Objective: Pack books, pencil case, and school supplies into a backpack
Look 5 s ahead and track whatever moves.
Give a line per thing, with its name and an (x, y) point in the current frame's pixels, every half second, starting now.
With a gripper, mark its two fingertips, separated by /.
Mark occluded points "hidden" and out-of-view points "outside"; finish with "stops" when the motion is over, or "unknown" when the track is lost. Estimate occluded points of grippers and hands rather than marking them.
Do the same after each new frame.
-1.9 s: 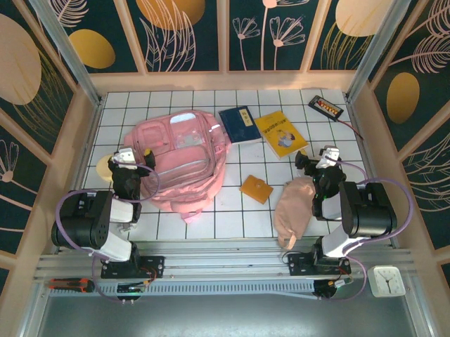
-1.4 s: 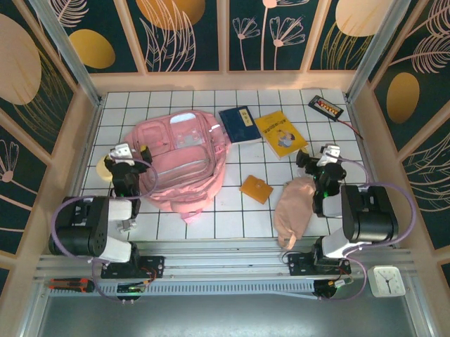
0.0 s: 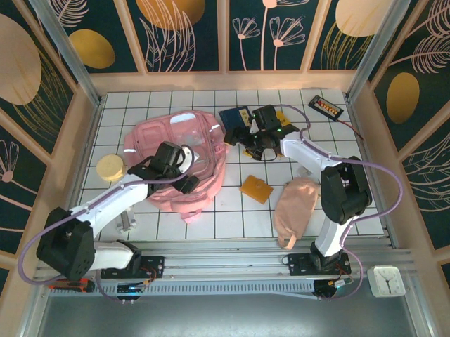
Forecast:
pink backpack: (177, 161) (177, 161) (177, 161) (177, 161) (177, 161) (174, 157) (175, 161) (173, 164) (171, 166) (170, 165) (168, 165)
robot's left gripper: (176, 162)/(194, 177) (178, 155)/(196, 171) (179, 157)/(195, 173) (190, 158)/(203, 174) (192, 155)/(204, 171) (200, 162)/(200, 163) (195, 154)/(195, 155) (184, 150)/(184, 151) (182, 153)/(182, 153) (181, 149)/(181, 149) (180, 147)/(180, 147)
robot's right gripper: (226, 142)/(243, 151) (219, 146)/(233, 153) (215, 152)/(228, 158) (216, 155)/(229, 160) (216, 156)/(229, 162) (216, 156)/(229, 162) (231, 139)/(246, 143) (231, 155)/(236, 144) (222, 157)/(225, 145) (219, 154)/(220, 143) (217, 154)/(218, 145)

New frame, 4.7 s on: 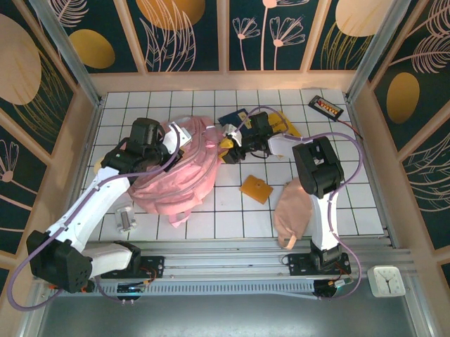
pink backpack: (169, 164) (167, 165) (167, 165) (169, 165) (172, 166) (181, 160) (194, 148) (196, 146) (195, 140) (195, 153) (199, 156)
dark blue book: (240, 128) (240, 128) (240, 128) (240, 128) (240, 128) (238, 123) (248, 111) stops
robot's left gripper: (180, 146)/(180, 146) (179, 147)/(179, 147) (177, 146)/(178, 146) (177, 146)/(177, 146) (184, 149)/(184, 150) (201, 138)/(201, 138) (224, 125)/(225, 125) (227, 120)/(227, 120) (228, 116)/(228, 116) (214, 122)/(225, 126) (192, 137)/(210, 143)
robot's right gripper: (219, 157)/(220, 146) (216, 153)/(217, 147) (218, 155)/(218, 154) (221, 154)/(221, 154) (225, 161)/(225, 161) (229, 177)/(229, 177) (228, 180)/(228, 180) (212, 181)/(212, 181) (193, 181)/(193, 181) (202, 189)/(202, 189) (204, 196)/(204, 196)

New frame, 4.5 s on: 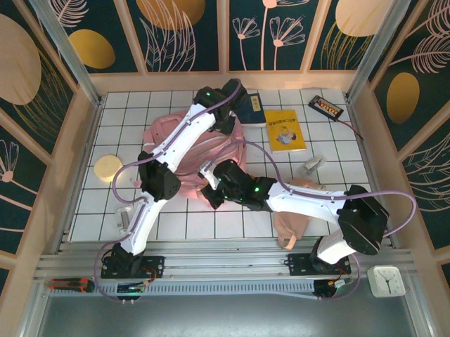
pink backpack: (195, 153) (199, 156) (202, 159) (203, 159) (204, 159) (217, 149) (236, 142) (230, 142) (227, 144) (221, 145) (212, 142)
robot's left gripper: (213, 123)/(224, 127) (192, 137)/(210, 143) (204, 156)/(218, 167) (214, 158)/(226, 169) (227, 165)/(230, 167) (229, 128)/(229, 128) (239, 113)/(239, 113) (236, 115)/(236, 115) (234, 118)/(234, 118) (228, 120)/(232, 121) (180, 139)/(208, 140)
robot's right gripper: (202, 189)/(202, 189) (205, 196)/(205, 196) (218, 196)/(218, 196) (226, 196)/(226, 196) (230, 195)/(230, 195) (233, 185)/(233, 185) (202, 196)/(202, 196) (237, 160)/(253, 156) (257, 150)/(270, 152) (245, 139)/(246, 139) (228, 137)/(228, 137)

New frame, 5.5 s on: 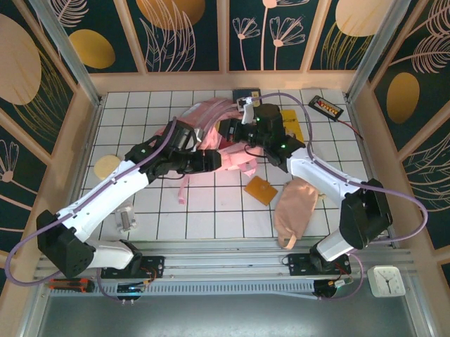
pink backpack: (211, 137) (206, 138) (206, 138) (206, 138) (208, 142) (212, 149) (213, 151) (210, 148) (208, 147) stops
robot's left gripper: (203, 163)/(219, 160) (203, 158)/(216, 157) (204, 159)/(213, 159) (207, 159)/(208, 159) (188, 170)/(188, 170) (157, 177)/(161, 176) (167, 147)/(191, 151) (182, 135)/(197, 139) (187, 136)/(188, 136) (184, 137)/(185, 137) (188, 139)/(189, 139)
robot's right gripper: (217, 125)/(217, 125) (212, 129)/(212, 129) (210, 130)/(210, 130) (211, 130)/(211, 130) (222, 123)/(222, 123) (220, 127)/(220, 127) (210, 120)/(211, 120) (201, 120)/(201, 120) (249, 117)/(260, 122) (289, 132)/(302, 139) (291, 130)/(305, 134)

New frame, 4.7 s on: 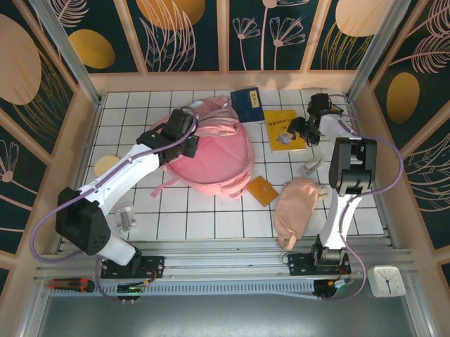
yellow book: (284, 131) (284, 131) (284, 131) (287, 130) (279, 135) (273, 130) (262, 130) (244, 149) (232, 160) (223, 161) (217, 160)
robot's left gripper: (186, 139)/(187, 139) (188, 139)/(189, 139) (189, 141)/(189, 141) (184, 144)/(185, 144) (185, 144)/(186, 144) (186, 144)/(187, 144) (187, 140)/(187, 140) (190, 141)/(191, 141) (191, 141)/(191, 141) (197, 138)/(197, 138) (197, 139)/(198, 139)
robot's right gripper: (292, 131)/(305, 137) (281, 125)/(298, 127) (267, 130)/(278, 127) (272, 128)/(272, 128) (273, 121)/(274, 121) (281, 108)/(281, 108) (277, 97)/(277, 97) (254, 141)/(254, 141) (220, 151)/(220, 151) (203, 139)/(209, 142) (213, 151)/(226, 154)

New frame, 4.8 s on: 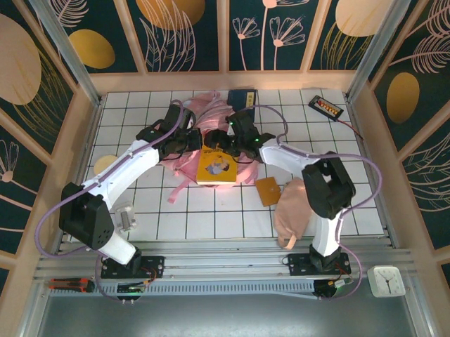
pink backpack: (207, 140) (206, 140) (206, 140) (197, 137) (193, 137) (195, 139) (197, 140) (196, 140) (193, 140) stops
yellow book: (217, 161) (217, 157) (217, 153) (210, 147) (207, 147) (209, 148) (211, 149) (206, 150) (198, 150) (189, 150) (191, 152)
robot's left gripper: (197, 139)/(198, 139) (198, 139)/(198, 139) (198, 142)/(198, 142) (196, 143)/(197, 143) (194, 144)/(195, 144) (192, 144)/(193, 144) (193, 144)/(193, 144) (196, 149)/(197, 148) (197, 150)/(198, 150) (191, 141)/(192, 140) (187, 145)/(188, 145)
robot's right gripper: (206, 141)/(221, 145) (211, 184)/(223, 186) (217, 171)/(230, 174) (209, 157)/(223, 158) (206, 157)/(219, 154) (235, 137)/(247, 139) (220, 137)/(232, 139) (221, 149)/(226, 150) (214, 155)/(214, 155) (206, 152)/(207, 152) (218, 140)/(230, 146)

